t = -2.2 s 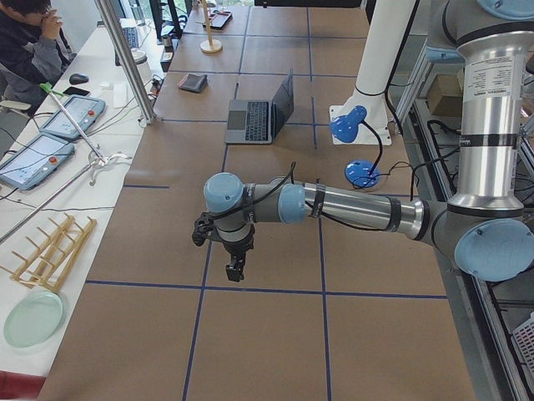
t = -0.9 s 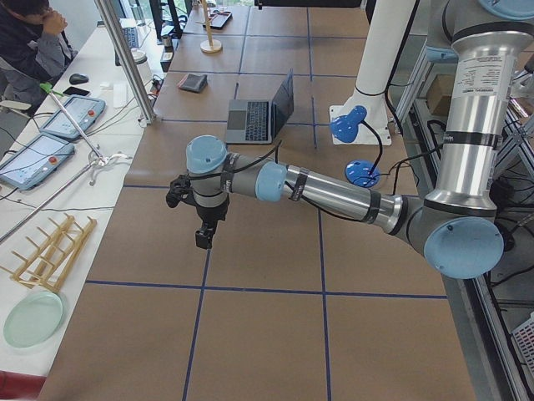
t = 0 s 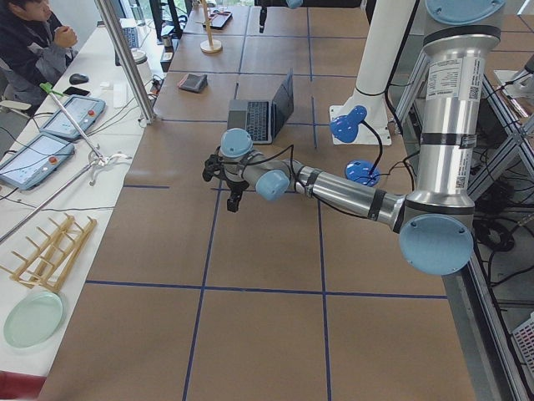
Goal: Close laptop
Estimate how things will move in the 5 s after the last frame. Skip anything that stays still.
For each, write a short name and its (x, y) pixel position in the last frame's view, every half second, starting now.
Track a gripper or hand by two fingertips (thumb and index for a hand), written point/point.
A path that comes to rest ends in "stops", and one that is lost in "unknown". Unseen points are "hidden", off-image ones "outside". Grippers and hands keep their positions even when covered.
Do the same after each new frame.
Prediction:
hand on the left: (64, 28)/(73, 33) (75, 44)/(82, 49) (70, 53)/(75, 57) outside outside outside outside outside outside outside outside
hand on the right: (60, 28)/(66, 28) outside outside (44, 58)/(48, 67) (45, 60)/(49, 69) (46, 64)/(50, 73) (48, 68)/(51, 76) (52, 68)/(55, 77) stops
robot's left gripper: (236, 208)/(245, 187) (260, 180)/(263, 160) (277, 149)/(277, 145) (291, 136)/(291, 136) (297, 123)/(297, 122) (300, 115)/(300, 114) (302, 111)/(302, 111) (302, 111)/(302, 111) (302, 112)/(302, 112) (301, 111)/(301, 111) (297, 110)/(297, 110)
robot's right gripper: (262, 33)/(263, 30) (274, 51)/(275, 49) (288, 63)/(288, 62) (306, 65)/(306, 65) (309, 68)/(309, 68) (308, 69)/(308, 69) (308, 70)/(308, 70) (305, 72)/(305, 72) (302, 72)/(302, 72) (293, 71)/(293, 71) (288, 72)/(288, 72)

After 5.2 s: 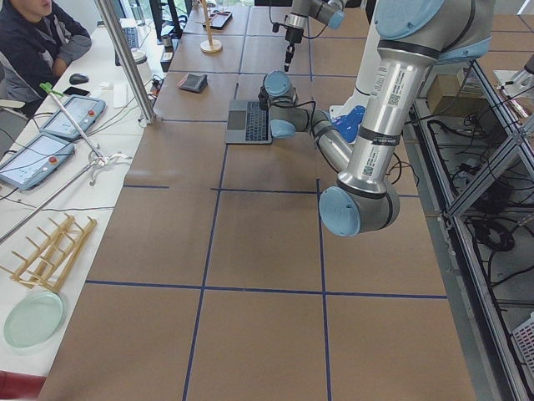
grey laptop: (259, 114) (257, 113) (254, 112) (253, 112) (251, 112) (250, 113) (249, 115) (249, 117) stops
robot's left gripper: (295, 110)/(295, 110) (287, 106)/(287, 106) (278, 106)/(278, 105) (269, 106)/(269, 106) (263, 109)/(263, 109) (258, 111)/(258, 111) (250, 117)/(250, 117) (239, 129)/(239, 129) (235, 139)/(235, 139) (234, 139)/(234, 138) (228, 155)/(228, 140)
robot's right gripper: (287, 71)/(287, 71) (283, 69)/(283, 69) (278, 69)/(278, 69) (271, 70)/(271, 70) (263, 70)/(263, 70) (251, 73)/(251, 73) (244, 77)/(244, 77) (239, 86)/(239, 86) (237, 95)/(238, 95) (237, 95)/(237, 94) (234, 84)/(238, 79)

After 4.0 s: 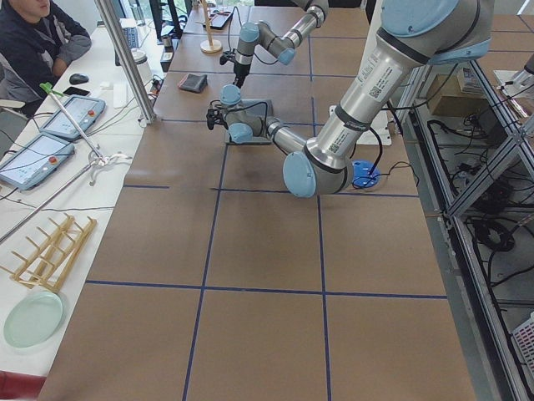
robot's left gripper: (235, 139)/(235, 139) (234, 139)/(234, 138) (227, 156)/(227, 141) (213, 185)/(220, 167) (209, 238)/(220, 215) (229, 269)/(234, 241) (249, 287)/(251, 258) (245, 288)/(249, 259) (243, 286)/(247, 258) stops
robot's right gripper: (237, 95)/(238, 95) (237, 95)/(237, 94) (234, 83)/(238, 77) (236, 54)/(238, 46) (248, 22)/(248, 15) (264, 8)/(265, 2) (267, 6)/outside stops

